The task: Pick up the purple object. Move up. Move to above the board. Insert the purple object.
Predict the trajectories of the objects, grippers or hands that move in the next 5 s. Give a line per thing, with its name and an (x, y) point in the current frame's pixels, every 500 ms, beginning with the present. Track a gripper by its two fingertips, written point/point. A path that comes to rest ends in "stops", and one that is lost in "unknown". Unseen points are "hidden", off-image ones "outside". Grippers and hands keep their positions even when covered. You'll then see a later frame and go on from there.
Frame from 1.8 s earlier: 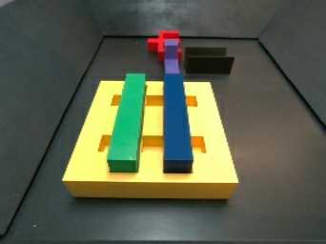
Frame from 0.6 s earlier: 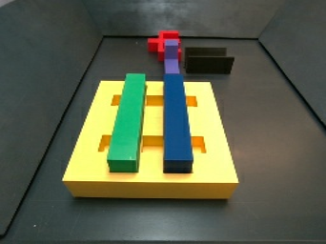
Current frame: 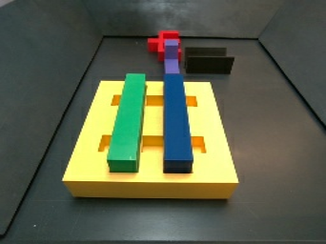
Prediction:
robot gripper: outside outside (198, 7)/(200, 6) (195, 8)/(198, 7) (192, 16)/(194, 16) (188, 29)/(190, 30) (182, 47)/(184, 52) (177, 55)/(178, 62) (175, 56)/(175, 63) (173, 55)/(173, 61) (172, 51)/(172, 56)

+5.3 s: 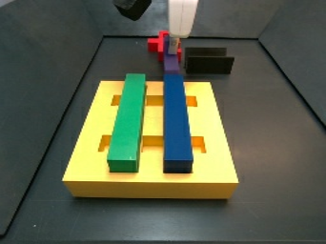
purple three-legged block: (171, 58) (173, 52) (174, 46) (177, 28) (180, 7) (186, 3) (184, 1) (172, 0) (161, 0) (156, 1) (157, 18)
robot gripper: (172, 49)/(172, 54) (173, 41)/(174, 46) (174, 34)/(175, 37) outside outside outside outside outside outside outside outside

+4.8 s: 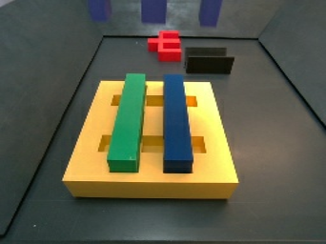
purple three-legged block: (154, 3) (161, 42) (158, 84) (155, 93) (154, 102) (154, 102) (152, 108) (151, 115) (150, 117) (150, 121) (151, 122)
robot gripper: outside (143, 23)/(181, 23) (140, 72)/(176, 72) (138, 80)/(173, 80) (138, 91)/(172, 91) (138, 91)/(172, 91) (136, 98)/(170, 98) (135, 105)/(167, 105) (135, 109)/(167, 107) (135, 112)/(167, 112) (137, 113)/(169, 113)

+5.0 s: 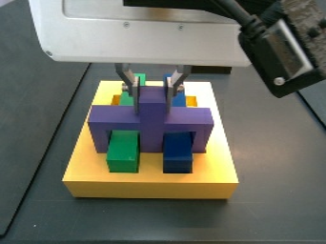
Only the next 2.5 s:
purple three-legged block: (151, 122) (153, 122) (154, 122) (154, 121) (154, 124) (154, 129)
robot gripper: (137, 113)/(169, 113) (138, 113)/(171, 113) (140, 113)/(172, 112) (140, 112)/(171, 112) (140, 115)/(171, 115) (140, 120)/(170, 120)

